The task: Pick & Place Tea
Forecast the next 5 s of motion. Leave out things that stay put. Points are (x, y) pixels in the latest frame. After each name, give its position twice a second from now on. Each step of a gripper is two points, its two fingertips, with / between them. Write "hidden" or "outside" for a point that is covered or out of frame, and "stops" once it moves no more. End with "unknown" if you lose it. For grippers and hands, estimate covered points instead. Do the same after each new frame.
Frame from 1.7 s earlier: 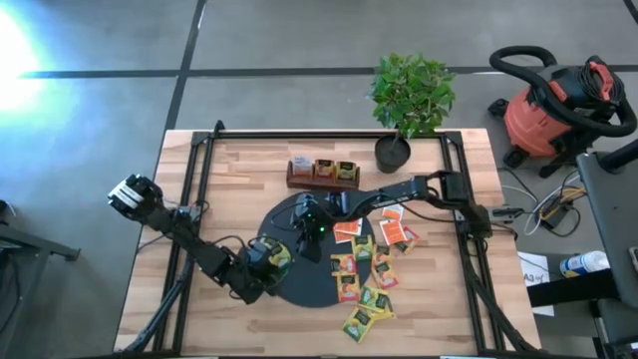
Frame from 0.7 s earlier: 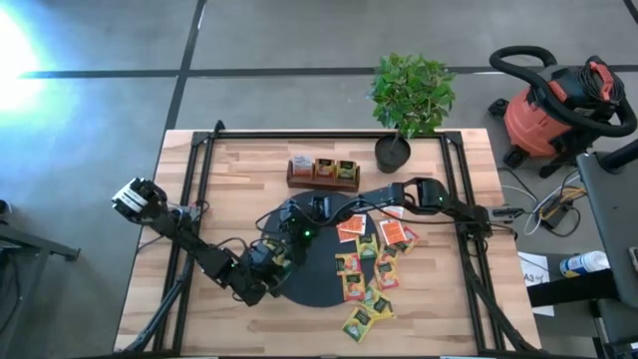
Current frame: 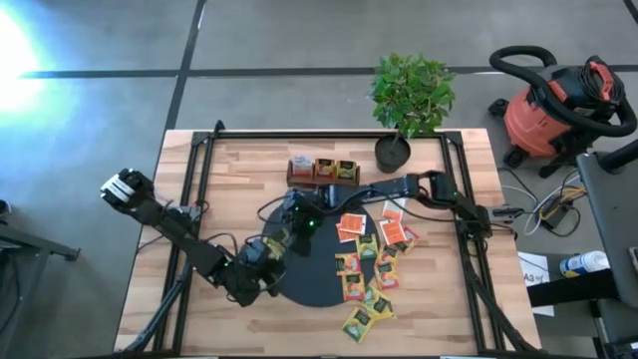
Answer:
yellow tea bag: (278, 242) (305, 192) (332, 179) (346, 176) (342, 174) stops
robot's left gripper: (283, 264)/(287, 267) (272, 238)/(275, 241) (263, 225)/(266, 229) (265, 218)/(267, 221) (265, 216)/(267, 218) stops
robot's right gripper: (288, 241)/(288, 241) (305, 186)/(305, 186) (349, 179)/(349, 179) (351, 178)/(351, 178) (344, 175)/(344, 175) (343, 174)/(344, 174) (343, 177)/(346, 173) (344, 173)/(348, 169) (346, 161)/(350, 156) (340, 166)/(344, 161) (341, 167)/(344, 162)

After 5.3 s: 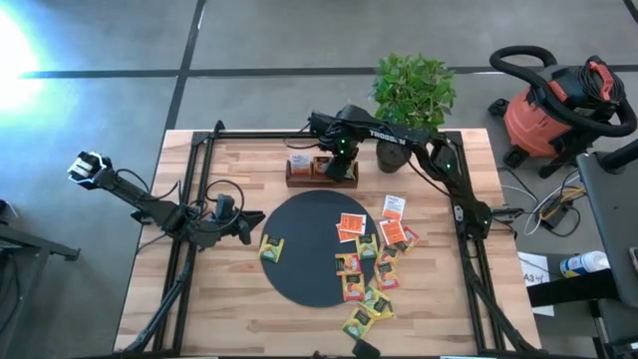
robot's right gripper: (344, 168)/(345, 165) (344, 161)/(344, 161) (343, 161)/(343, 161) (345, 168)/(345, 168) (346, 167)/(346, 167) (348, 167)/(348, 167) (354, 165)/(355, 160) (348, 175)/(349, 169) (347, 183)/(347, 181) (349, 184)/(349, 183) (344, 168)/(344, 167)

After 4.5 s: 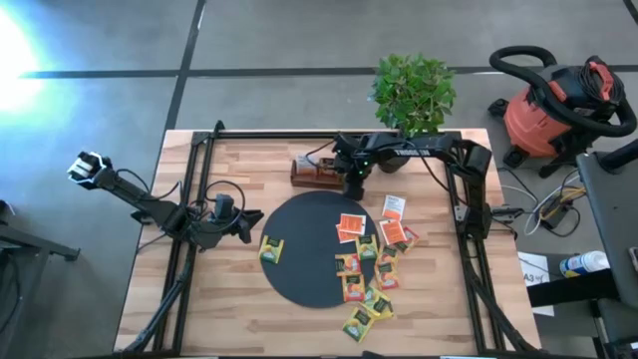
yellow tea bag: (270, 249) (270, 249) (270, 249) (270, 249) (271, 249) (273, 248) (274, 245) (275, 244) hidden hidden (343, 174)
robot's left gripper: (261, 212)/(264, 214) (261, 212)/(264, 214) (260, 212)/(263, 214) (259, 243)/(261, 245) (263, 259)/(265, 262) (265, 261)/(267, 265) (267, 257)/(270, 261) (268, 255)/(270, 259) (267, 250)/(269, 254) (266, 237)/(269, 241) (267, 236)/(269, 240)
robot's right gripper: (349, 184)/(349, 183) (344, 168)/(344, 167) (347, 180)/(347, 179) (329, 205)/(330, 201) (304, 226)/(309, 221) (283, 234)/(289, 230) (279, 242)/(284, 237) (279, 241)/(281, 238) (284, 213)/(284, 213) (336, 171)/(336, 171) (350, 172)/(350, 172)

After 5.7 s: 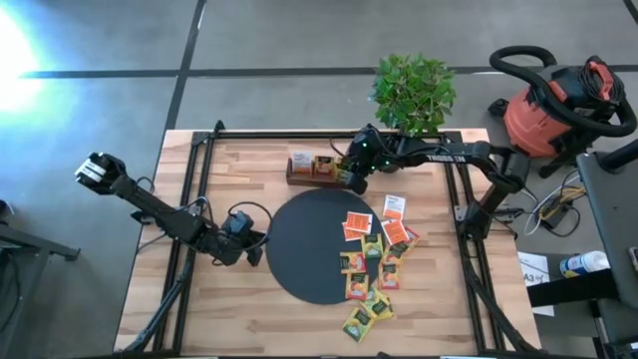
robot's left gripper: (266, 236)/(269, 239) (266, 236)/(269, 239) (266, 236)/(269, 239) (267, 236)/(270, 240) (274, 242)/(276, 246) (289, 252)/(291, 256) (322, 275)/(323, 281) (350, 289)/(350, 295) (358, 301)/(358, 307) stops
robot's right gripper: (347, 171)/(347, 171) (350, 176)/(350, 175) (348, 178)/(351, 171) (366, 220)/(369, 214) (386, 270)/(390, 265) (398, 304)/(402, 299) (387, 306)/(393, 303) (387, 306)/(393, 304) (382, 308)/(388, 306) (383, 312)/(389, 311) (379, 308)/(385, 307)

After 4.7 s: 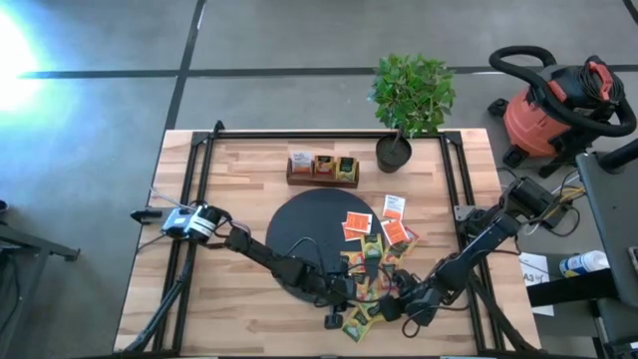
yellow tea bag: (371, 306) (369, 306) (368, 307) (389, 285) (383, 282) (377, 279) (377, 279) (376, 276) (373, 272) (366, 263) (358, 254)
robot's left gripper: (357, 301)/(357, 307) (357, 300)/(357, 306) (358, 298)/(358, 304) (365, 287)/(366, 293) (373, 280)/(373, 286) (373, 283)/(372, 289) (371, 278)/(371, 284) (368, 282)/(368, 284) (364, 278)/(364, 278) (354, 259)/(354, 259) (352, 252)/(352, 253)
robot's right gripper: (382, 314)/(388, 312) (376, 306)/(381, 305) (374, 303)/(375, 303) (394, 296)/(394, 296) (392, 293)/(392, 293) (384, 287)/(384, 287) (380, 286)/(380, 286) (378, 282)/(378, 282) (379, 263)/(380, 260) (385, 253)/(387, 241) (369, 249)/(372, 238)

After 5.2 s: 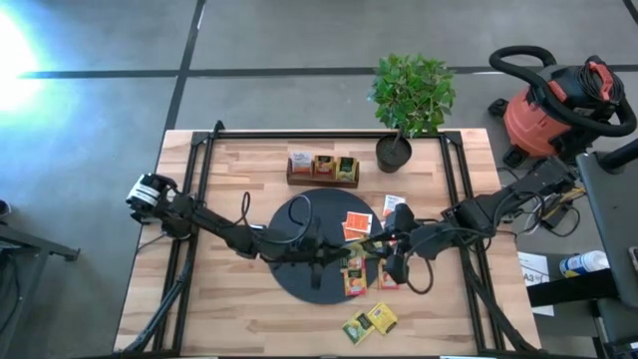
yellow tea bag: (355, 250) (354, 240) (354, 230) (342, 196) hidden hidden hidden hidden hidden hidden hidden
robot's left gripper: (351, 250)/(351, 250) (352, 248)/(352, 248) (343, 233)/(346, 240) (297, 217)/(303, 224) (272, 215)/(278, 220) (270, 208)/(276, 212) (268, 203)/(275, 207) (268, 202)/(274, 207) (268, 202)/(275, 207) (268, 202)/(274, 207) (272, 215)/(277, 221)
robot's right gripper: (369, 251)/(371, 241) (366, 246)/(367, 243) (362, 228)/(362, 228) (352, 194)/(352, 194) (347, 166)/(347, 166) (349, 165)/(349, 165) (349, 170)/(349, 170) (350, 173)/(350, 173) (349, 169)/(350, 163) (345, 181)/(347, 174) (369, 236)/(372, 230)

